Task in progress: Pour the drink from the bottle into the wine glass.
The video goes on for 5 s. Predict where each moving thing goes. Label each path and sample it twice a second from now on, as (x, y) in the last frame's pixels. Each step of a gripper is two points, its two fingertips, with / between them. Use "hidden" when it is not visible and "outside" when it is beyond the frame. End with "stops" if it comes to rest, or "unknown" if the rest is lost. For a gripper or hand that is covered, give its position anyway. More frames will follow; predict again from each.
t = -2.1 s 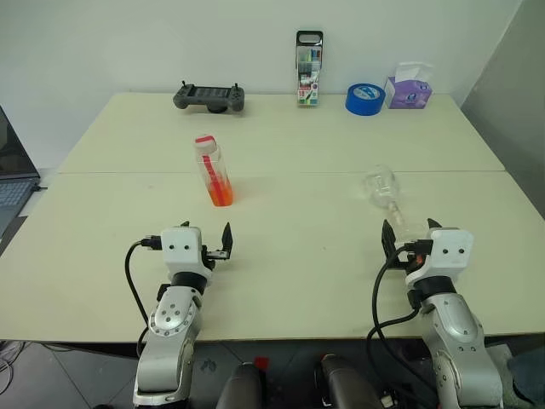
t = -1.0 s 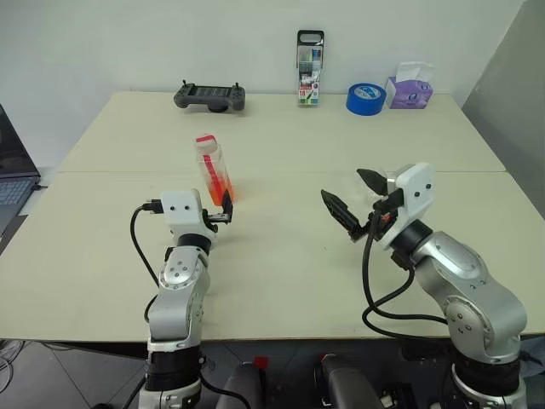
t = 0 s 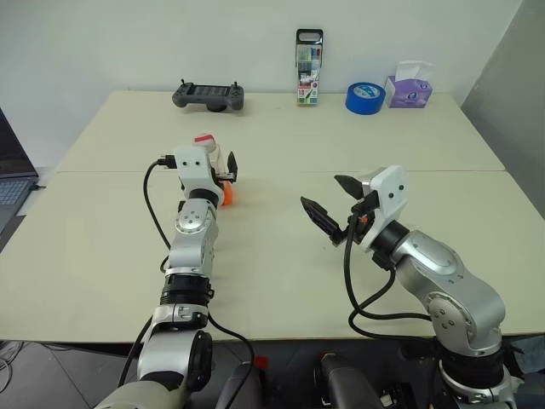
clear bottle of orange drink: (215, 173) (215, 173) (250, 175) (317, 196) (324, 207) (327, 214) (329, 221) (329, 222) (328, 222) (332, 221) (341, 220)
bottle cap with red stripe: (205, 143) (205, 143) (243, 143) (321, 163) (330, 174) (334, 183) (338, 192) (337, 193) (338, 194) (340, 194) (350, 192)
left gripper: (195, 152)/(232, 151) (198, 147)/(230, 147) (235, 150)/(262, 153) (313, 176)/(341, 184) (320, 187)/(345, 200) (325, 193)/(350, 208) (329, 199)/(356, 216) (329, 199)/(353, 216) (329, 199)/(353, 216) (332, 199)/(356, 217) (341, 198)/(368, 217)
right gripper: (301, 197)/(334, 176) (303, 198)/(338, 178) (302, 174)/(339, 155) (302, 162)/(341, 145) (306, 172)/(341, 156) (308, 176)/(340, 154) (311, 180)/(338, 152) (316, 172)/(350, 154) (312, 184)/(347, 173) (318, 188)/(342, 178) (327, 197)/(337, 177)

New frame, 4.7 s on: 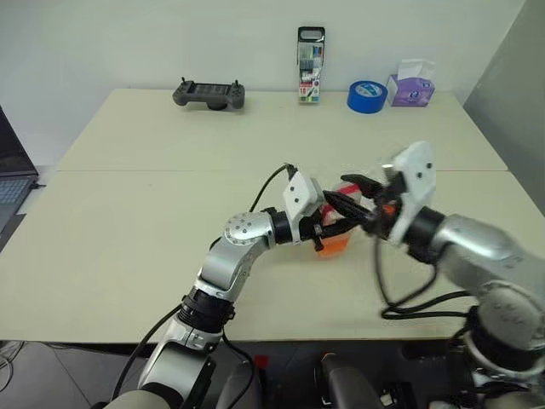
right gripper: (323, 192)/(341, 176) (330, 201)/(334, 177) (326, 184)/(348, 164) (321, 170)/(359, 156) (318, 179)/(350, 168) (317, 184)/(344, 176) (323, 193)/(335, 176) (321, 203)/(326, 171) (310, 210)/(322, 162) (311, 199)/(330, 161) (312, 187)/(339, 160)

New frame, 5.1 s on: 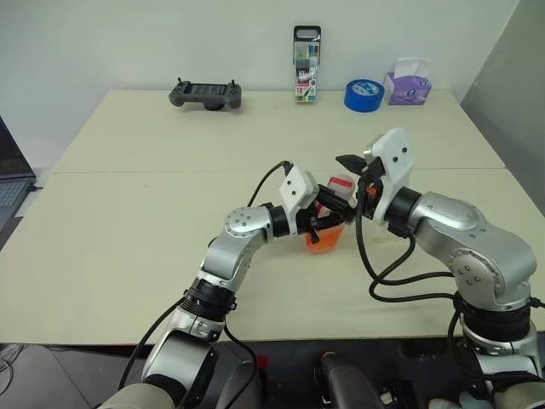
clear bottle of orange drink: (330, 216) (330, 216) (332, 211) (329, 213) (305, 195) (277, 172) (245, 159) (209, 155) (192, 163) (189, 167) (192, 168)
bottle cap with red stripe: (341, 187) (341, 183) (343, 181) (340, 167) (378, 200) (425, 245) (444, 266) hidden hidden hidden hidden
left gripper: (331, 193)/(356, 211) (330, 192)/(355, 210) (331, 189)/(357, 206) (328, 189)/(356, 204) (302, 172)/(329, 183) (270, 149)/(296, 156) (235, 137)/(260, 140) (193, 133)/(219, 133) (175, 141)/(202, 140) (165, 153)/(201, 153) (169, 167)/(208, 167)
right gripper: (311, 183)/(336, 158) (312, 176)/(342, 156) (326, 183)/(355, 162) (325, 165)/(341, 152) (360, 190)/(380, 184) (404, 226)/(431, 227) (386, 229)/(420, 224) (291, 189)/(321, 167) (261, 187)/(288, 162) (261, 198)/(287, 171) (268, 200)/(294, 173)

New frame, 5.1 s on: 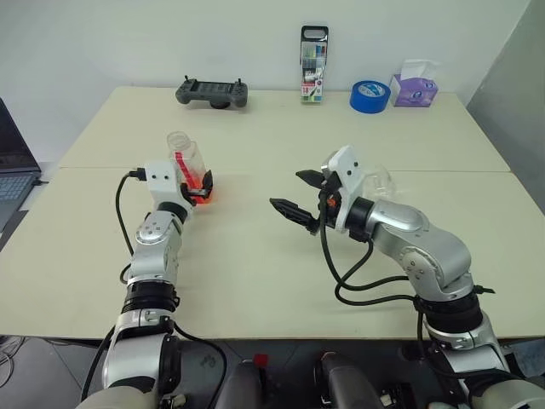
clear wine glass: (384, 202) (384, 202) (384, 202) (384, 202) (384, 202) (384, 202) (350, 185) (285, 156) (272, 163) (279, 170) (290, 178)
left gripper: (171, 170)/(210, 170) (172, 188)/(212, 188) (248, 210)/(279, 223) (313, 203)/(341, 232) (316, 205)/(344, 233) (312, 208)/(343, 236) (295, 204)/(326, 228) (269, 199)/(301, 218) (235, 203)/(271, 216) (235, 201)/(270, 216) (230, 212)/(263, 226)
right gripper: (269, 199)/(295, 173) (280, 203)/(305, 176) (334, 187)/(363, 161) (386, 191)/(393, 185) (384, 201)/(390, 190) (380, 213)/(386, 195) (344, 197)/(349, 188) (278, 171)/(285, 167) (265, 175)/(272, 170) (269, 180)/(278, 175) (276, 188)/(290, 181)

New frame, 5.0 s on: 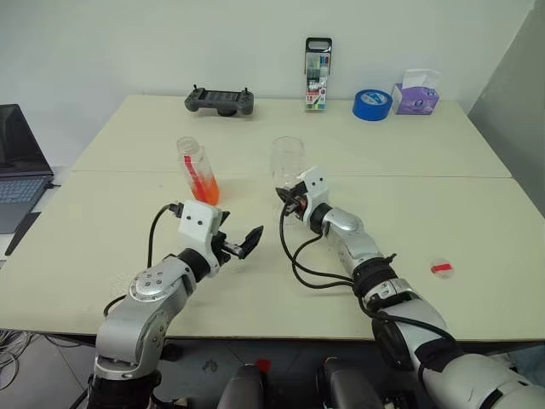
clear bottle of orange drink: (192, 168) (192, 168) (192, 168) (196, 168) (198, 168) (198, 168) (198, 168) (202, 164) (225, 125) (244, 118) (246, 114)
clear wine glass: (290, 178) (278, 181) (284, 181) stops
left gripper: (230, 212)/(263, 226) (232, 211)/(266, 224) (221, 207)/(256, 217) (194, 197)/(232, 200) (177, 186)/(217, 185) (175, 167)/(213, 166) (184, 155)/(220, 156) (188, 145)/(215, 145) (220, 105)/(246, 113) (255, 117)/(267, 99) (261, 122)/(270, 94)
right gripper: (276, 188)/(290, 181) (272, 216)/(292, 202) (281, 218)/(303, 198) (291, 174)/(310, 139) (294, 152)/(311, 107) (297, 155)/(314, 115) (299, 159)/(316, 119) (310, 168)/(332, 132) (330, 191)/(366, 169) (320, 209)/(357, 182) (317, 209)/(353, 182)

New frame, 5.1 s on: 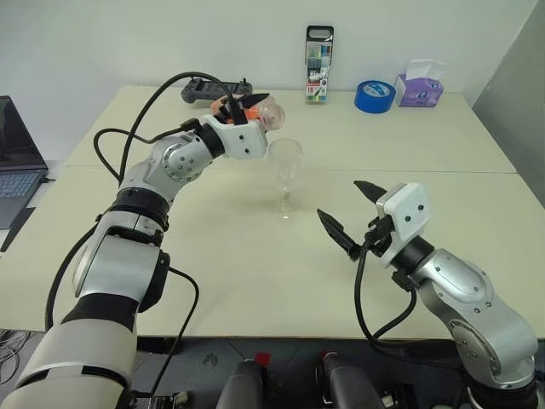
clear bottle of orange drink: (246, 113) (243, 107) (244, 105) (244, 105) (244, 105) (244, 104) (236, 105) (227, 106) (212, 117) (179, 160) (181, 166)
left gripper: (261, 122)/(270, 94) (259, 120)/(269, 92) (261, 119)/(272, 92) (262, 119)/(273, 91) (262, 120)/(273, 92) (262, 119)/(273, 91) (244, 108)/(261, 92) (226, 97)/(249, 93) (202, 97)/(229, 102) (162, 138)/(189, 138) (163, 145)/(191, 144)
right gripper: (317, 209)/(353, 181) (315, 210)/(352, 182) (315, 211)/(351, 185) (314, 213)/(350, 186) (313, 212)/(350, 186) (313, 211)/(349, 185) (313, 174)/(350, 145) (313, 136)/(351, 105) (300, 120)/(336, 85) (249, 172)/(276, 132) (251, 161)/(280, 123)

